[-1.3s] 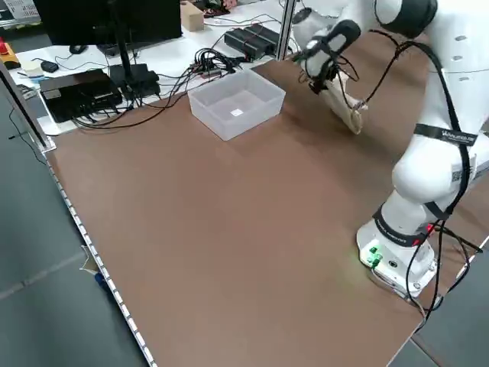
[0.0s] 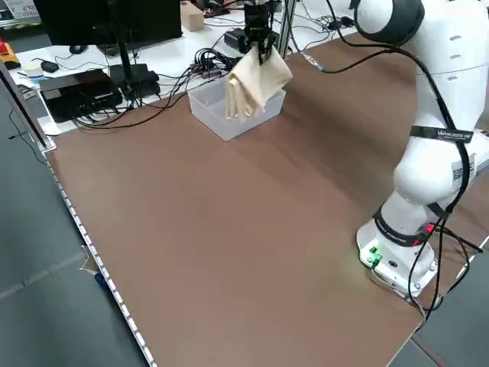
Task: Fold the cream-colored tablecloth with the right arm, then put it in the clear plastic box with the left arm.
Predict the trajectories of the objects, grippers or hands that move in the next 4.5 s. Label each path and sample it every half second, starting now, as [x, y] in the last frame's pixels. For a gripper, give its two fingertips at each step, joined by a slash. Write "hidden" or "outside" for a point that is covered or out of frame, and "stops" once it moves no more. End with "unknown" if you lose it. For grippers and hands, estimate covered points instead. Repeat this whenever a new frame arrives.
cream-colored cloth: [255, 84] [251, 93] [247, 95] [244, 96] [240, 95] [236, 97] [232, 99] stops
black robot gripper: [261, 64]/[263, 61] [257, 76]/[258, 73] [253, 80]/[254, 77] [248, 83]/[251, 80] [246, 82]/[251, 81] [238, 71]/[253, 74] [232, 54]/[258, 61] [244, 43]/[270, 45] [257, 32]/[282, 29] [264, 25]/[289, 20]

